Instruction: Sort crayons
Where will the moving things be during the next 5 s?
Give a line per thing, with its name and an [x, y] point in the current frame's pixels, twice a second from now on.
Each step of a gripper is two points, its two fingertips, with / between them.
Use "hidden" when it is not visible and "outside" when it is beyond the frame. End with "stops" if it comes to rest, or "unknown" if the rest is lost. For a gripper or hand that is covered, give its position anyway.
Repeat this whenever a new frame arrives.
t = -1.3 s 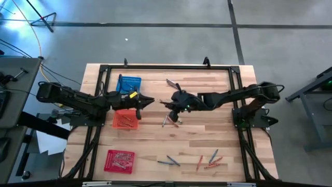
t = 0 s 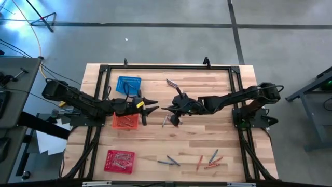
gray crayon: hidden hidden hidden hidden hidden hidden [139, 113] [139, 113] [139, 114] [143, 114] [149, 116]
robot's left gripper: [158, 103]/[159, 107] [159, 106]/[160, 113] [159, 107]/[159, 113] [150, 106]/[153, 110] [142, 102]/[145, 106] [136, 106]/[140, 109] [137, 107]/[141, 110] [136, 108]/[140, 112] [141, 110]/[141, 110] [147, 108]/[147, 108] [154, 108]/[154, 108]
robot's right gripper: [167, 108]/[167, 108] [169, 110]/[169, 110] [172, 108]/[173, 107] [178, 109]/[180, 106] [178, 109]/[180, 105] [178, 110]/[180, 106] stops

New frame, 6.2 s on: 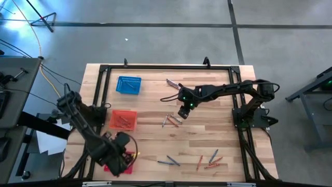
robot's left gripper: [123, 147]/[123, 147] [117, 156]/[117, 156] [119, 157]/[119, 157] [120, 153]/[122, 158] [140, 126]/[142, 130] [160, 114]/[161, 117] [163, 114]/[164, 118] [164, 113]/[165, 116] [165, 113]/[167, 115] [165, 118]/[167, 120] [160, 117]/[162, 119]
robot's right gripper: [181, 112]/[183, 108] [180, 114]/[183, 111] [180, 116]/[183, 113] [181, 116]/[184, 113] [184, 115]/[186, 111] [191, 117]/[193, 112] [196, 104]/[199, 100] [204, 94]/[208, 91] stops

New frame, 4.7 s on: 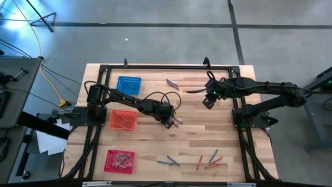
gray crayon: [164, 121] hidden hidden [157, 132] hidden hidden hidden hidden hidden [123, 161] [123, 161]
red-orange crayon: [173, 122] [173, 122] [173, 123] [172, 130] [170, 136] [169, 137] [170, 135] [171, 133] [172, 130] [173, 128] [174, 126]
robot's left gripper: [163, 119]/[165, 121] [160, 118]/[161, 120] [162, 120]/[162, 120] [163, 125]/[163, 125] [129, 143]/[129, 143] [118, 158]/[118, 158] [121, 159]/[121, 160] [121, 157]/[123, 160] [126, 147]/[127, 149] [152, 128]/[152, 130] [168, 121]/[168, 123]
robot's right gripper: [206, 95]/[209, 91] [206, 95]/[209, 91] [206, 95]/[209, 91] [205, 95]/[208, 92] [202, 94]/[205, 90] [199, 92]/[202, 89] [198, 92]/[202, 89] [198, 92]/[202, 89] [199, 93]/[202, 90] [202, 96]/[205, 93] [202, 96]/[205, 93]

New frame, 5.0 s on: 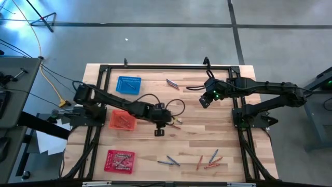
red-orange crayon: [174, 126] [175, 124] [175, 122] [176, 121] [175, 121] [172, 119] [170, 118] hidden hidden hidden hidden
gray-wrapped crayon: [176, 119] [176, 119] [176, 119] [176, 119] [176, 118] [173, 115] [172, 112] [175, 109] [177, 106] stops
robot's left gripper: [168, 121]/[168, 123] [171, 120]/[171, 122] [173, 119]/[173, 121] [173, 119]/[173, 121] [169, 121]/[169, 122] [170, 120]/[170, 121] [163, 115]/[163, 115] [131, 113]/[131, 113] [121, 126]/[121, 126] [121, 125]/[121, 125] [119, 121]/[120, 123]

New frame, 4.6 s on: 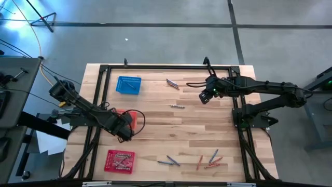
gray-wrapped crayon: [177, 106] [177, 106] [177, 106] [177, 106] [177, 106] [177, 107] [177, 107] [177, 107] [173, 107] [169, 107] [162, 110]
robot's left gripper: [121, 124]/[121, 125] [119, 121]/[120, 123] [126, 115]/[127, 117] [150, 99]/[150, 102] [165, 106]/[165, 108] [171, 105]/[171, 107] [176, 104]/[176, 106] [175, 104]/[175, 107] [173, 108]/[173, 110] [171, 109]/[171, 109] [156, 108]/[156, 108]

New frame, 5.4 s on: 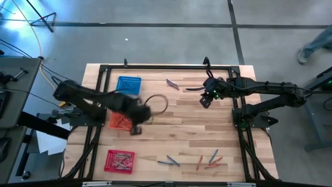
gray-wrapped crayon: [144, 123] hidden hidden hidden hidden hidden hidden hidden [124, 165] stops
robot's left gripper: [143, 120]/[143, 120] [128, 143]/[128, 143] [121, 166]/[121, 166] [120, 164]/[120, 164] [121, 162]/[122, 165] [123, 155]/[124, 159] [152, 129]/[152, 132] [167, 137]/[166, 141] [174, 144]/[173, 148] [169, 153]/[169, 157] [174, 158]/[173, 162]
robot's right gripper: [201, 95]/[205, 91] [200, 94]/[203, 90] [195, 92]/[198, 88] [196, 94]/[199, 90] [196, 94]/[199, 90] [196, 94]/[199, 90] [199, 98]/[202, 94] [206, 99]/[210, 96] [202, 103]/[205, 99] [204, 106]/[207, 101] [208, 101]/[211, 97]

